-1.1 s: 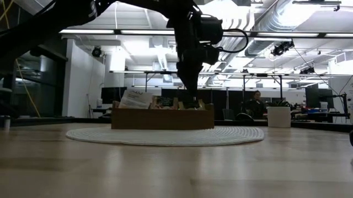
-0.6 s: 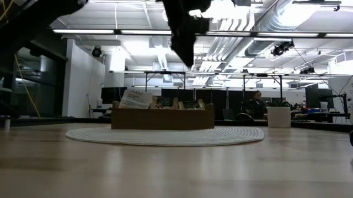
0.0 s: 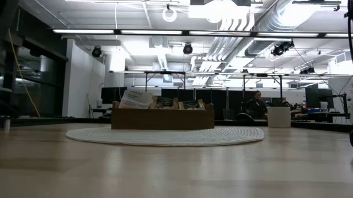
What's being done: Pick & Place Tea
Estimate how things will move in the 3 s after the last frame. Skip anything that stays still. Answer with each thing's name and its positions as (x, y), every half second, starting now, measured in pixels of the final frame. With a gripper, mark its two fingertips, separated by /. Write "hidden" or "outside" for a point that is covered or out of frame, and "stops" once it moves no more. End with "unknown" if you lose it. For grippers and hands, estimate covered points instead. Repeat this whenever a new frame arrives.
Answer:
robot's left gripper: outside outside (103, 21)/(103, 21) (106, 28)/(106, 28) (99, 38)/(99, 38) (98, 49)/(98, 49) (98, 56)/(98, 56)
robot's right gripper: outside outside (289, 23)/(289, 23) (276, 36)/(276, 37) (278, 35)/(278, 36) (278, 44)/(278, 44) (278, 55)/(278, 55)

